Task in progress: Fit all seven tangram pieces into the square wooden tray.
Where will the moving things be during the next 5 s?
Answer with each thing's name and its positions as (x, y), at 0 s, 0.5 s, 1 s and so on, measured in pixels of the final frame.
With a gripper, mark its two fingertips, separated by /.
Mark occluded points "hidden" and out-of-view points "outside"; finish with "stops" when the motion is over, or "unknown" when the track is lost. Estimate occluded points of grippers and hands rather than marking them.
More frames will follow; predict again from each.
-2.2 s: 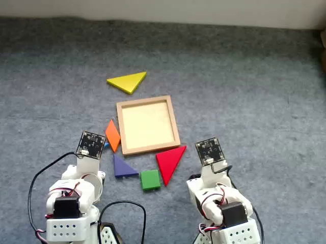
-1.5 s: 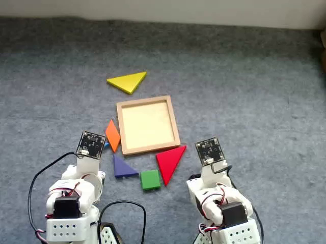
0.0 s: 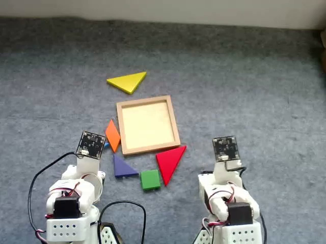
red triangle: (170, 163) (170, 163) (170, 163) (170, 163) (170, 163) (170, 163) (170, 163) (171, 164) (175, 166) (178, 167) (179, 167)
right gripper: (216, 175)/(221, 175) (217, 153)/(221, 153) (178, 147)/(184, 149) (166, 149)/(176, 154) (163, 153)/(177, 159) (161, 157)/(178, 163) (160, 159)/(179, 165) (159, 161)/(179, 167) (162, 164)/(180, 168) (164, 165)/(183, 167) (163, 164)/(187, 159)

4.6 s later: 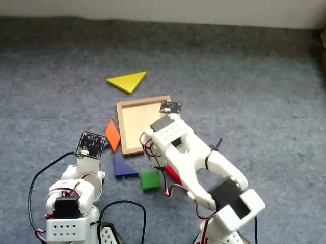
red triangle: (179, 167) (179, 167) (179, 167) (180, 168) (180, 168) (179, 171) (182, 174) stops
right gripper: (164, 165)/(183, 167) (162, 164)/(188, 157) (163, 167)/(187, 162) (164, 168)/(187, 165) (165, 169)/(186, 165) (166, 169)/(186, 167) (170, 163)/(190, 161) (169, 170)/(197, 165) (169, 172)/(195, 171) (169, 172)/(194, 174) (170, 174)/(194, 176)

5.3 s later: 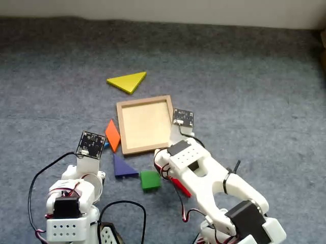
right gripper: (171, 176)/(194, 178) (172, 176)/(194, 177) (170, 178)/(193, 178) (172, 181)/(193, 180) (173, 182)/(193, 179) (173, 182)/(193, 179) (174, 182)/(194, 178) (174, 182)/(196, 177) (172, 184)/(197, 177) (170, 182)/(196, 176) (168, 179)/(196, 175)

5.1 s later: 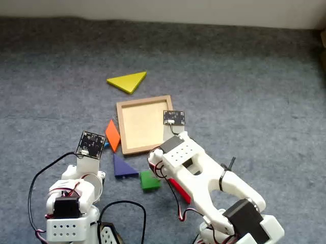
red triangle: (183, 180) (183, 180) (187, 182) (186, 182) (186, 182) (187, 181) (187, 181) (187, 180) (186, 179) (181, 172) (175, 163)
right gripper: (168, 178)/(196, 174) (168, 176)/(196, 174) (172, 183)/(192, 181) (172, 183)/(189, 182) (173, 184)/(188, 182) (174, 185)/(188, 183) (176, 186)/(188, 183) (177, 186)/(187, 184) (177, 184)/(185, 182) (177, 176)/(183, 175) (173, 169)/(178, 168)

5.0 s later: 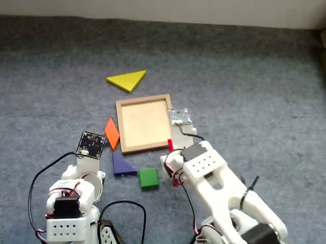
red triangle: (175, 163) (174, 141) (165, 114) (167, 113) (163, 118) (159, 121) (160, 123) (165, 124) stops
right gripper: (173, 169)/(178, 168) (173, 146)/(178, 144) (163, 122)/(169, 120) (165, 119)/(171, 117) (158, 123)/(167, 118) (150, 125)/(163, 119) (148, 125)/(161, 119) (155, 124)/(167, 119) (168, 125)/(180, 120) (202, 143)/(213, 140) (209, 156)/(216, 155)

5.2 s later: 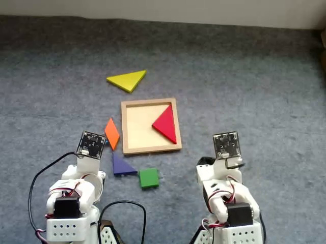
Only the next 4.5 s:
left gripper: (94, 173)/(90, 172) (94, 172)/(90, 171) (85, 151)/(80, 149) (81, 123)/(77, 120) (108, 96)/(101, 90) (134, 96)/(116, 80) (134, 98)/(117, 80) (135, 97)/(122, 79) (130, 90)/(117, 77) (128, 79)/(115, 72)

